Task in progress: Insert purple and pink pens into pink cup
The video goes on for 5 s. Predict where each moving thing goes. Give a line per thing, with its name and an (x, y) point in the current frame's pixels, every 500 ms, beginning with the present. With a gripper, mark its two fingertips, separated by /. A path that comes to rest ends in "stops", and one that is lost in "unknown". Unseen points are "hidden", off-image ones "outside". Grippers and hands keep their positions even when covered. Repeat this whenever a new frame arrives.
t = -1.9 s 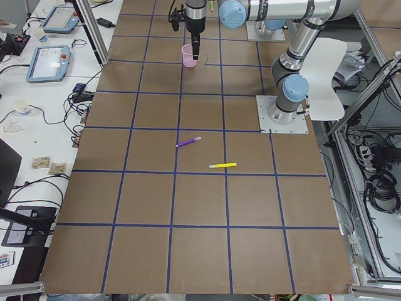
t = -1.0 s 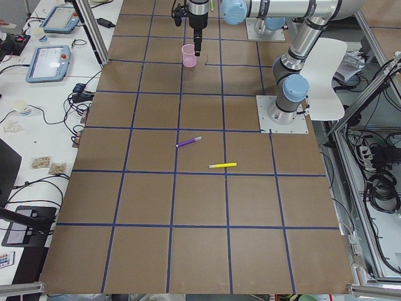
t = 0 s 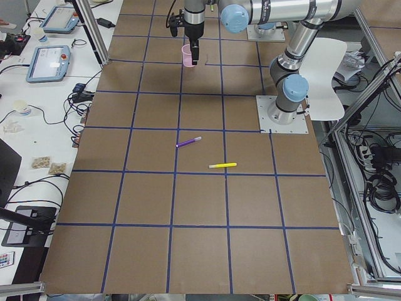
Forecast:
purple pen: (189, 142) (189, 142) (189, 142) (189, 142) (189, 142) (189, 142) (188, 141) (188, 141) (188, 140) (180, 131) (172, 123)
pink pen: hidden hidden (193, 9) (193, 9) (193, 9) (193, 9) hidden hidden hidden hidden (184, 6)
left gripper: (195, 65)/(195, 61) (190, 90)/(191, 86) (185, 115)/(188, 112) (181, 133)/(184, 130) (178, 144)/(181, 141) (181, 149)/(183, 146) (181, 149)/(183, 146) (181, 148)/(182, 144) (181, 146)/(181, 143) (172, 136)/(172, 133) (164, 127)/(164, 123)

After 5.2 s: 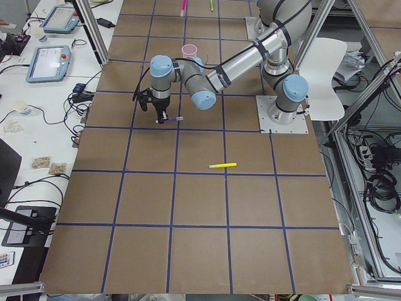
purple pen: (169, 120) (168, 117) (167, 115) (166, 111) (163, 106) (165, 90) (169, 69) (173, 47) (180, 45) (182, 46) (183, 49)
pink pen: (184, 6) (186, 18) (189, 31) (190, 40) hidden hidden hidden (190, 53) stops
left gripper: (161, 124)/(162, 120) (160, 120)/(160, 117) (159, 117)/(159, 114) (157, 113)/(158, 110) (154, 107)/(155, 104) (156, 91)/(157, 88) (161, 68)/(162, 65) (165, 45)/(166, 42) (172, 43)/(173, 40) (174, 45)/(176, 42) (176, 47)/(177, 44)
right gripper: outside outside outside (188, 30)/(194, 31) (181, 21)/(193, 26) outside outside outside outside outside outside

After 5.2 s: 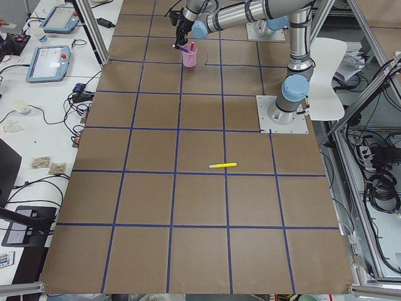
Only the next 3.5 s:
left gripper: (176, 48)/(177, 45) (177, 48)/(178, 45) (177, 48)/(179, 45) (176, 50)/(178, 46) (173, 56)/(174, 52) (179, 57)/(179, 53) (185, 57)/(185, 54) (190, 58)/(190, 54)

